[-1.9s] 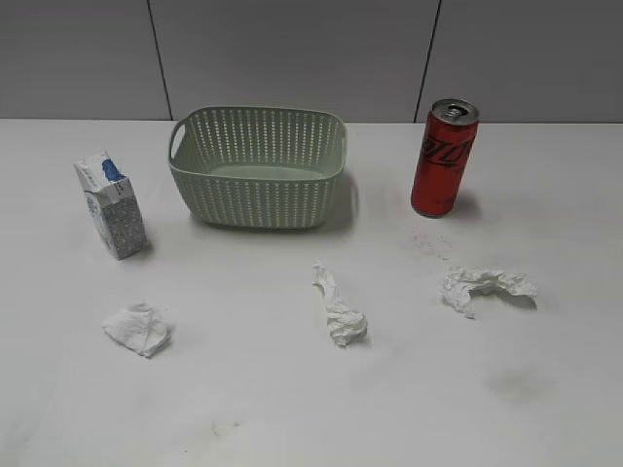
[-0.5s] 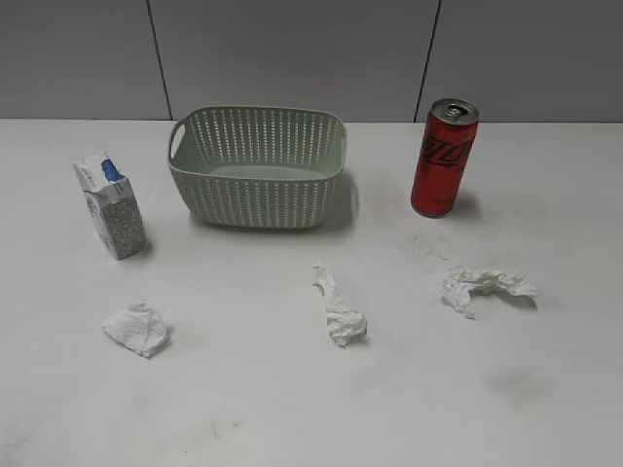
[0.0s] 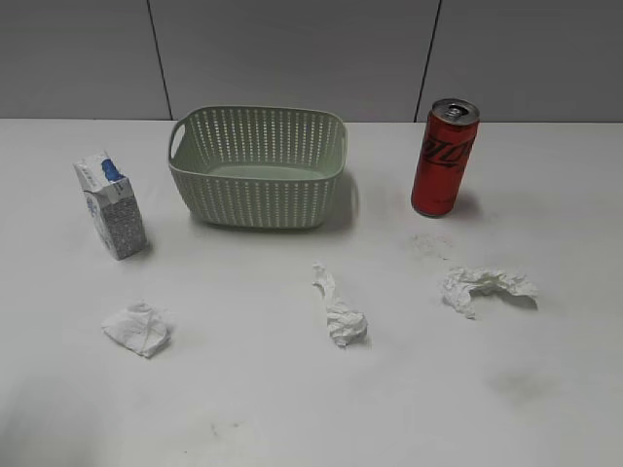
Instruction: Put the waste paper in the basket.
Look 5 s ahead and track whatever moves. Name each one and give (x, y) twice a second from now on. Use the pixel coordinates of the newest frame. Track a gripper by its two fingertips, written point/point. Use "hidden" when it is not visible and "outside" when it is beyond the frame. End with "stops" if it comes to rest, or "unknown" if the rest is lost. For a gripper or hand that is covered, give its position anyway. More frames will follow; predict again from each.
crumpled white paper wad: (137, 329) (137, 329) (137, 332) (137, 336) (144, 299) (172, 135) (198, 12) (234, 89) (261, 158) hidden hidden
robot's left gripper: outside (50, 240)/(94, 275) (104, 287)/(142, 319) (117, 309)/(155, 337) (127, 315)/(139, 323) (140, 177)/(141, 177) outside (212, 63)/(226, 68) (176, 42)/(225, 60) (236, 112)/(283, 136) (305, 251)/(355, 270)

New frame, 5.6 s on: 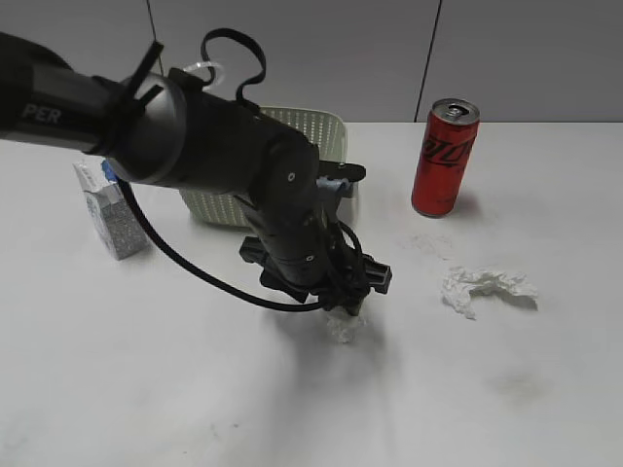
twisted white paper: (339, 308) (329, 305) (302, 186) (272, 46) (283, 119) (292, 172) (295, 173) (298, 174) hidden hidden hidden
curved crumpled white paper: (487, 288) (487, 288) (487, 288) (487, 288) (487, 288) (487, 288) (487, 288) (487, 288) (487, 288) (485, 288) (480, 259)
robot's left gripper: (313, 290)/(354, 305) (321, 302)/(325, 304) (325, 195)/(326, 196) (254, 40)/(255, 40) (221, 103)/(268, 114) (268, 98)/(318, 127) (440, 206)/(470, 251) (499, 227)/(525, 272) (483, 251)/(505, 292) (468, 264)/(483, 291) (463, 283)/(464, 285)

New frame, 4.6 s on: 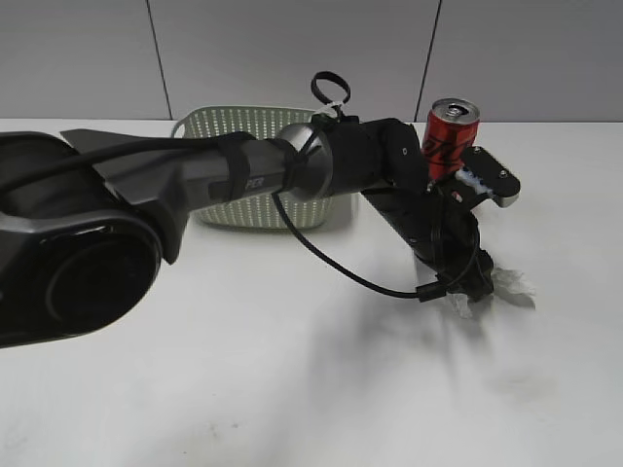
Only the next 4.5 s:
curved crumpled white paper: (485, 288) (483, 245) (462, 174) (365, 170) (269, 166) (245, 166) (236, 167) (227, 167) stops
robot's left gripper: (468, 265)/(483, 291) (462, 277)/(463, 279) (458, 87)/(459, 88) (284, 40)/(286, 41) (240, 103)/(276, 122) (158, 28)/(206, 50) outside outside outside outside

